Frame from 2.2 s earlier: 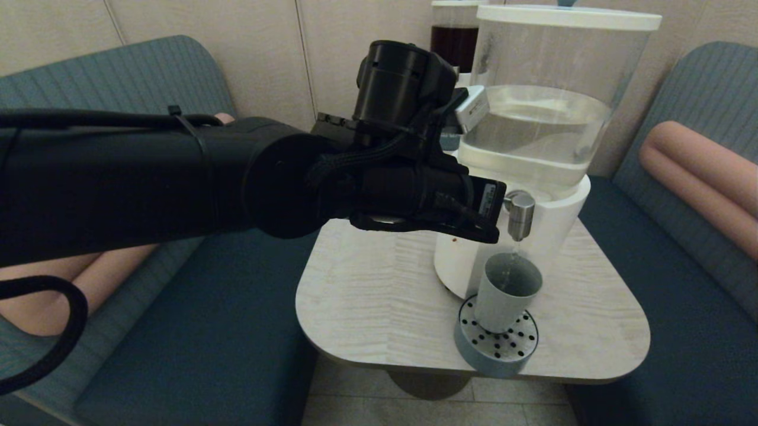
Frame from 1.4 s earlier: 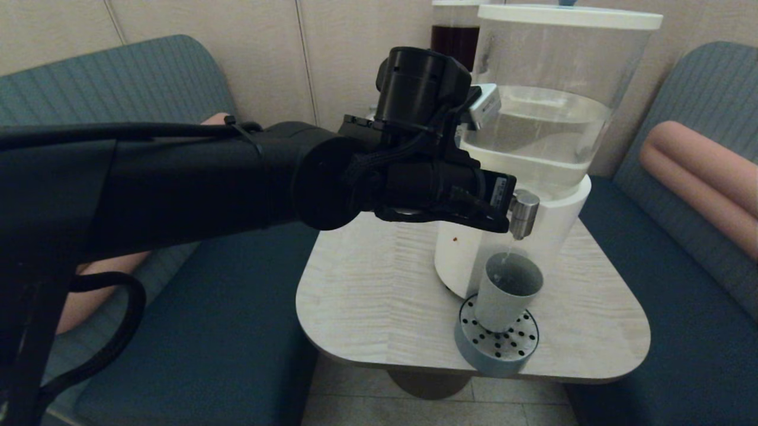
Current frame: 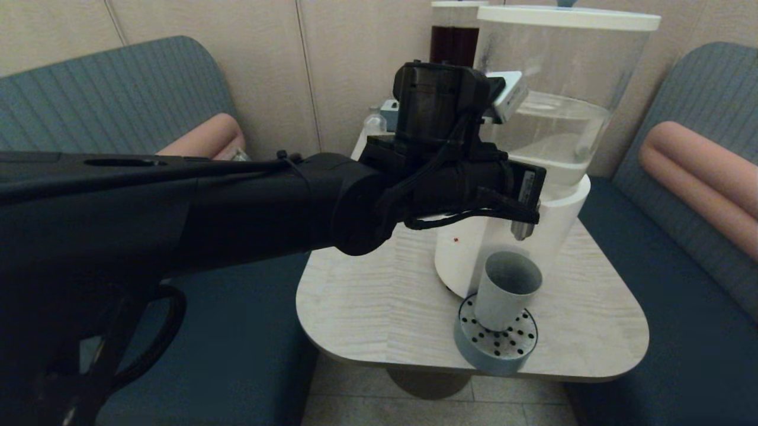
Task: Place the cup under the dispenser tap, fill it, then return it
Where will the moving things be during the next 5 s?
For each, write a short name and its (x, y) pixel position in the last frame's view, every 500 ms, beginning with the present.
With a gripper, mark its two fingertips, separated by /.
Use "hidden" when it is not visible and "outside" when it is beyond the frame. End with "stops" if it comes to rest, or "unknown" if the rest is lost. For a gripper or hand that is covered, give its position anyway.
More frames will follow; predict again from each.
metal dispenser tap: (523, 215) (524, 216) (524, 216) (525, 217) (526, 217) (526, 217) (531, 216) (544, 216) (546, 218) stops
robot's left gripper: (519, 170)/(520, 170) (506, 166)/(507, 167) (495, 178)/(496, 178) (493, 194)/(494, 194) (499, 191)/(501, 192) (504, 191)/(505, 191) (522, 192)/(523, 193) (535, 187)/(537, 188) (537, 191)/(538, 191) (535, 198)/(537, 199) (536, 200)/(537, 200)

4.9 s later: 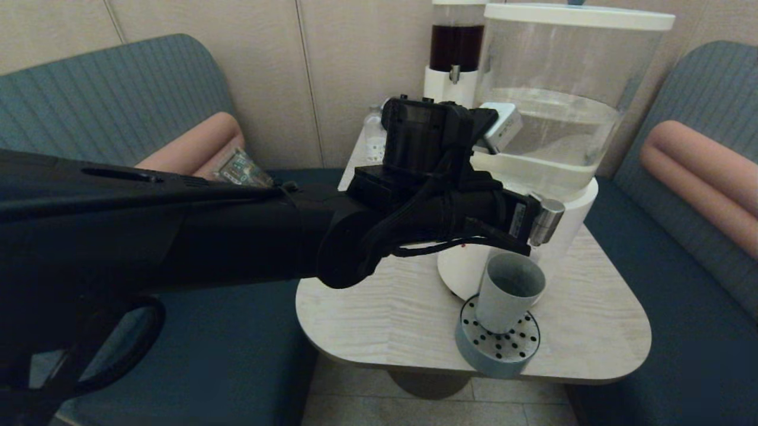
robot's left gripper: (536, 200)/(537, 200) (537, 204)/(538, 204) (526, 213)/(528, 213) (500, 207)/(502, 207) (435, 235)/(436, 236) (440, 276)/(441, 277) (447, 266)/(470, 288) (440, 260)/(474, 297) (440, 258)/(479, 299) (444, 260)/(484, 303) (455, 259)/(494, 303)

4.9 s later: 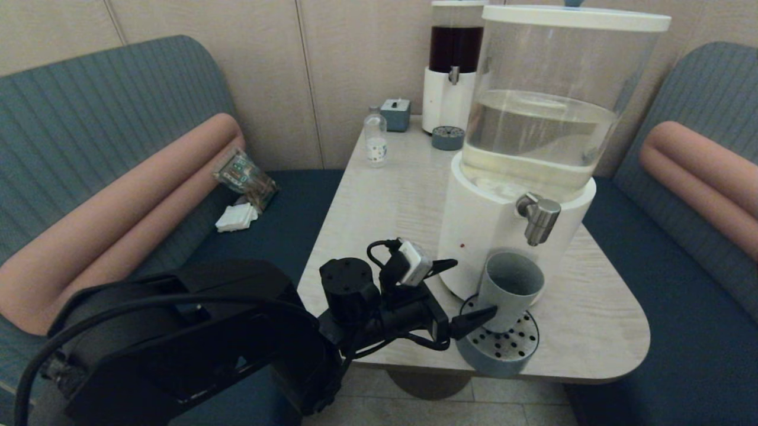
grey cup: (509, 290) (510, 289) (510, 289) (510, 288) (509, 289) (506, 292) (493, 290) (422, 251) (386, 231) (359, 217) (352, 219)
robot's left gripper: (452, 257)/(492, 301) (460, 265)/(499, 310) (481, 272)/(521, 322) (484, 270)/(524, 319) (485, 265)/(526, 311) (490, 271)/(516, 299) (483, 284)/(509, 314) (413, 244)/(438, 267) (350, 200)/(372, 212) (345, 199)/(365, 208) (344, 216)/(363, 225)

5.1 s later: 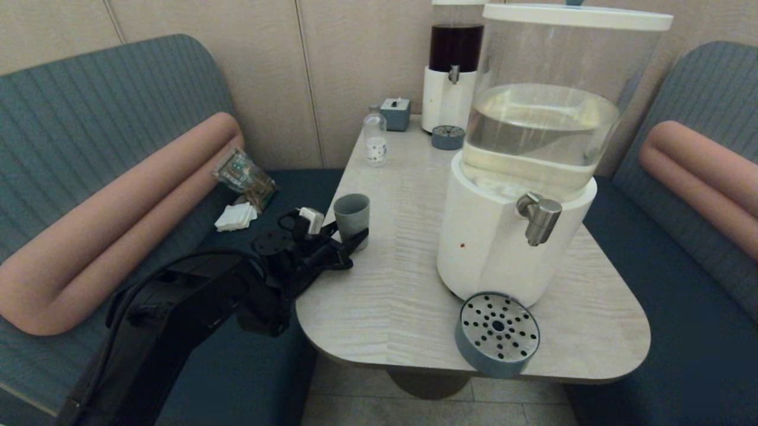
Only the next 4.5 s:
robot's left gripper: (345, 217)/(363, 226) (341, 216)/(366, 228) (338, 222)/(368, 238) (323, 241)/(357, 258) (278, 233)/(307, 250) (88, 183)/(89, 184) outside outside outside outside

